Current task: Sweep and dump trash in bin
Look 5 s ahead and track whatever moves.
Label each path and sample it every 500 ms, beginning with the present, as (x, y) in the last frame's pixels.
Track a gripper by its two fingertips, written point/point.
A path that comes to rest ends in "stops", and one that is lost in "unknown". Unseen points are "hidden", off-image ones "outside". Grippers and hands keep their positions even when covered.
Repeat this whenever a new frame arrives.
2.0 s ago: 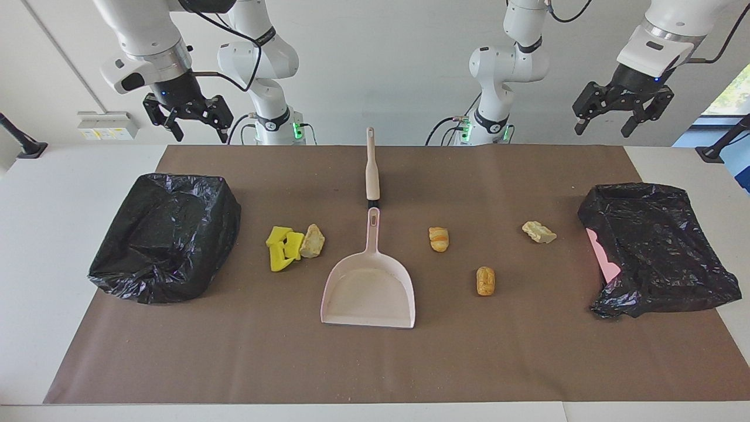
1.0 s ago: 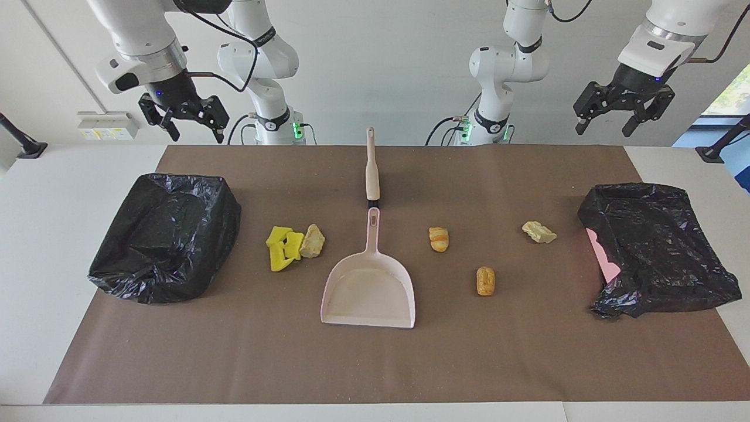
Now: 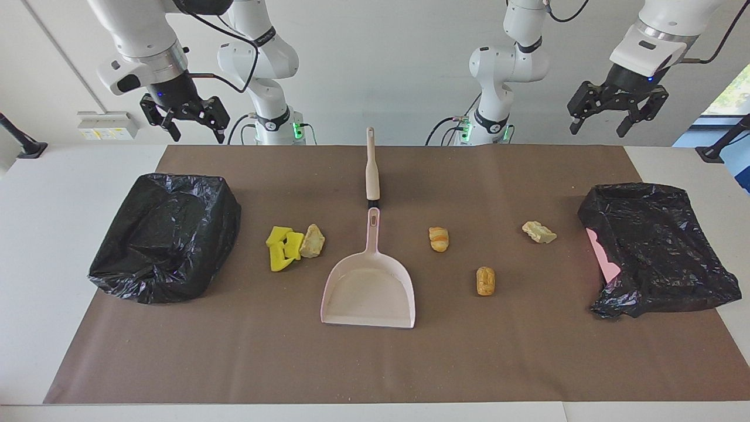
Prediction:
beige hand brush: (373, 171) (373, 171) (373, 171) (373, 171) (373, 171) (373, 171) (373, 171) (373, 171) (379, 170) (437, 178) (491, 187)
robot's left gripper: (576, 131)/(619, 133) (542, 125)/(585, 131) (478, 117)/(517, 123) (407, 128)/(441, 132) (374, 135)/(404, 139) (362, 145)/(389, 148) (359, 147)/(386, 148) (364, 149)/(379, 150) (375, 145)/(382, 145) (423, 148)/(431, 146) (489, 172)/(496, 168)
robot's right gripper: (180, 139)/(220, 141) (180, 139)/(220, 141) (180, 139)/(220, 141) (180, 139)/(220, 141) (180, 139)/(220, 141) (180, 139)/(221, 141) (180, 139)/(221, 142) (181, 140)/(221, 142) (182, 140)/(223, 142) (204, 152)/(245, 153) (266, 196)/(305, 198)

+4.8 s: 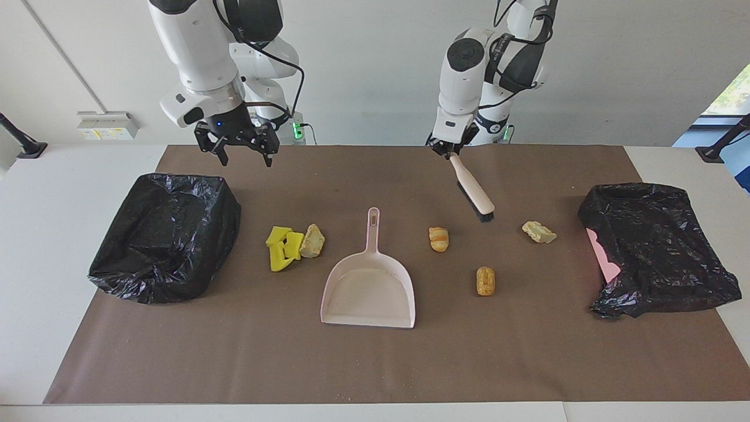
pink dustpan: (368, 279) (368, 279) (368, 279) (368, 279) (368, 279) (369, 279) (371, 274) (375, 252) (377, 231) (381, 225) (389, 224)
beige hand brush: (468, 183) (514, 191) (543, 201) (522, 210) (496, 216) (481, 218) (484, 223) (508, 241) (511, 254) (492, 244) (439, 215)
small croissant piece: (438, 239) (438, 239) (438, 239) (438, 239) (438, 239) (438, 239) (438, 239) (438, 239) (438, 239) (431, 234) (403, 214)
golden bread roll: (485, 280) (485, 280) (485, 280) (485, 280) (485, 280) (485, 280) (485, 280) (485, 280) (485, 280) (470, 272) (415, 241)
pale bread chunk: (539, 232) (539, 232) (539, 232) (515, 239) (487, 245) (469, 245) (465, 245) (466, 245) (466, 245) (458, 239) (425, 217)
robot's left gripper: (456, 161)/(463, 158) (514, 179)/(519, 173) (521, 184)/(526, 179) (508, 189)/(515, 185) (470, 195)/(477, 192) (460, 194)/(467, 193) (480, 193)/(489, 193) (505, 217)/(514, 219) (509, 227)/(518, 229) (486, 213)/(494, 216) (444, 191)/(451, 194)
robot's right gripper: (238, 169)/(278, 171) (310, 224)/(347, 227) (347, 237)/(382, 237) (353, 237)/(385, 237) (356, 233)/(386, 232) (365, 233)/(376, 233) (339, 226)/(349, 222) (327, 220)/(334, 212) (330, 204)/(335, 197) (345, 204)/(349, 196) (347, 204)/(351, 196)

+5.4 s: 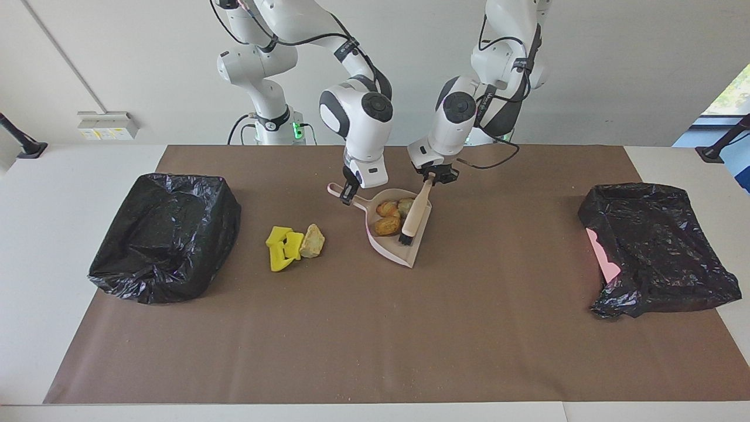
pink dustpan: (389, 224) (389, 224) (324, 216) (247, 204) (180, 195) (139, 195) (113, 198) (106, 200) (99, 200) (94, 191) (111, 175)
beige hand brush: (418, 203) (430, 202) (423, 186) (396, 163) (386, 155) stops
small croissant piece: (388, 210) (389, 212) (326, 202) (252, 188) (188, 181) (149, 183) (126, 187) (138, 195) (152, 201) (157, 200) (158, 198)
golden bread roll: (388, 226) (389, 229) (322, 223) (243, 210) (180, 202) (148, 204) (138, 211) (167, 217) (193, 220) stops
pale bread chunk: (407, 209) (413, 214) (353, 205) (279, 191) (214, 183) (179, 183) (155, 186) (164, 190) (175, 192) stops
robot's left gripper: (425, 180)/(432, 183) (431, 175)/(439, 176) (425, 169)/(433, 169) (389, 144)/(397, 144) (378, 133)/(385, 133) (377, 136)/(384, 135) (371, 142)/(392, 142) (399, 162)/(431, 163) (472, 171)/(511, 173) (550, 142)/(594, 144) (575, 131)/(620, 132)
robot's right gripper: (347, 204)/(351, 196) (340, 202)/(344, 195) (288, 189)/(294, 181) (198, 171)/(207, 163) (96, 167)/(105, 158) (54, 178)/(60, 169) (48, 189)/(51, 178) (43, 191)/(45, 181) (34, 188)/(37, 177) (25, 175)/(29, 164) (44, 133)/(52, 124)

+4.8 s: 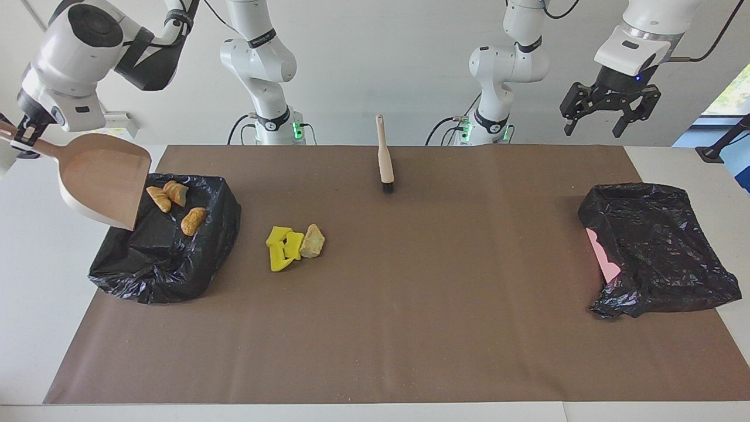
pink dustpan: (91, 175) (146, 177) (207, 197) (300, 241) (360, 269) (391, 276) (395, 283) stops
robot's left gripper: (570, 132)/(615, 134) (576, 131)/(619, 132) (574, 127)/(617, 129) (570, 123)/(613, 126) (569, 123)/(613, 126) (569, 123)/(612, 126) (568, 122)/(611, 126) (567, 122)/(611, 125) (569, 124)/(612, 127) (537, 158)/(581, 164) (462, 207)/(502, 213)
robot's right gripper: (23, 142)/(29, 132) (105, 144)/(115, 137) (199, 164)/(211, 159) (294, 197)/(306, 195) (363, 219)/(375, 219) (387, 230)/(398, 230) (387, 238)/(397, 237) (385, 239)/(398, 238) (372, 223)/(405, 221) (376, 173)/(408, 171) (375, 136)/(404, 132)

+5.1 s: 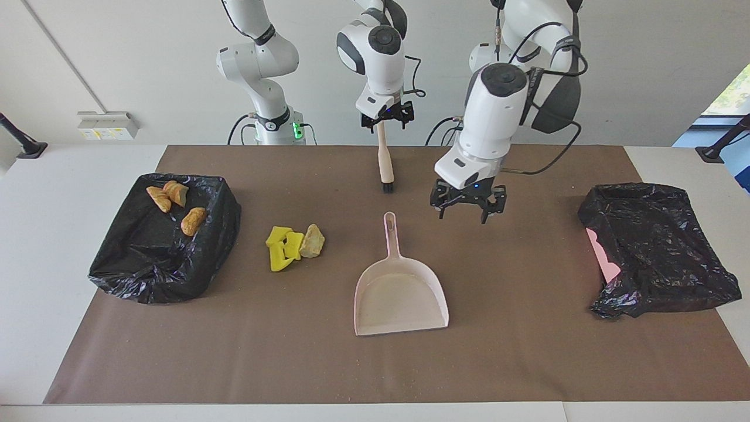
pink dustpan: (400, 286) (400, 286) (400, 286) (400, 286) (409, 283) (406, 264) (395, 248) (389, 242) stops
beige hand brush: (384, 156) (384, 156) (384, 156) (384, 156) (386, 155) (380, 152) (355, 149) (285, 180) (259, 213) (273, 220) (301, 221)
pale bread chunk: (312, 241) (312, 241) (312, 241) (312, 241) (312, 241) (312, 241) (312, 241) (312, 241) (312, 241) (322, 244) (339, 248)
large yellow sponge scrap: (285, 251) (285, 251) (285, 251) (285, 251) (285, 251) (285, 251) (285, 251) (285, 251) (285, 251) (300, 247) (324, 242)
small yellow sponge scrap: (279, 236) (279, 236) (279, 236) (279, 236) (279, 236) (279, 236) (279, 236) (279, 236) (279, 236) (293, 231) (315, 224)
robot's left gripper: (440, 217)/(478, 221) (381, 236)/(414, 237) (377, 244)/(408, 243) (390, 248)/(401, 247) (417, 236)/(428, 239) (434, 229)/(441, 236) (426, 220)/(431, 228) (419, 216)/(423, 224) stops
robot's right gripper: (372, 130)/(401, 126) (365, 127)/(391, 122) (368, 132)/(393, 127) (371, 134)/(392, 130) (377, 134)/(384, 133) (371, 130)/(378, 130) (346, 124)/(354, 123) (289, 148)/(298, 149) (250, 186)/(259, 186) (264, 198)/(273, 197) (310, 191)/(318, 189)

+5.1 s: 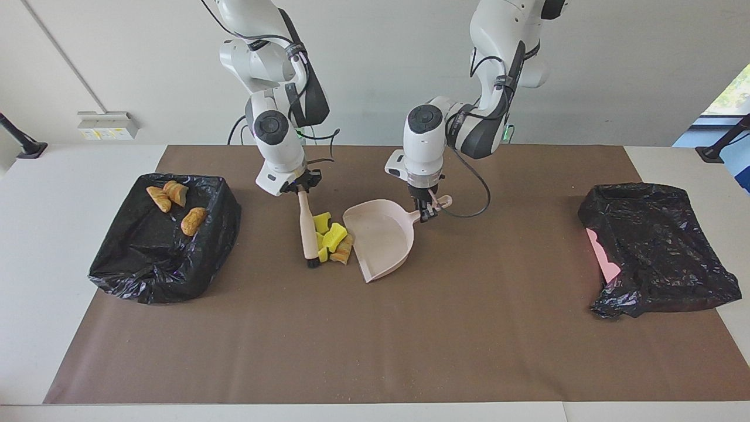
pink dustpan: (387, 238) (387, 238) (389, 239) (412, 245) (448, 244) (538, 239) (597, 224) (677, 205) (703, 210) (722, 214) (729, 188)
beige hand brush: (307, 222) (352, 209) (340, 196) (336, 175) (364, 166) (375, 169) stops
pale bread chunk: (342, 249) (377, 240) (376, 244) (397, 251) (432, 252) (519, 244) (575, 228) (652, 209) (670, 216) (671, 227) (655, 236)
large yellow sponge scrap: (329, 240) (378, 232) (383, 234) (406, 240) (443, 240) (533, 234) (592, 217) (671, 197) (686, 204) (682, 215) (649, 227)
small yellow sponge scrap: (320, 223) (367, 215) (368, 223) (387, 228) (421, 229) (503, 223) (558, 207) (634, 188) (654, 195) (658, 205) (646, 204)
robot's left gripper: (419, 212)/(423, 220) (419, 213)/(424, 221) (422, 215)/(426, 223) (442, 220)/(447, 228) (505, 214)/(512, 223) (580, 204)/(589, 213) (651, 186)/(662, 194) (728, 171)/(739, 179) outside outside outside
robot's right gripper: (322, 188)/(329, 186) (344, 178)/(352, 175) (328, 164)/(337, 162) (333, 141)/(342, 142) (369, 137)/(377, 137) (372, 145)/(379, 145) (370, 147)/(377, 147) (367, 149)/(376, 149) (358, 150)/(386, 149) (354, 146)/(384, 145) (331, 139)/(365, 138)

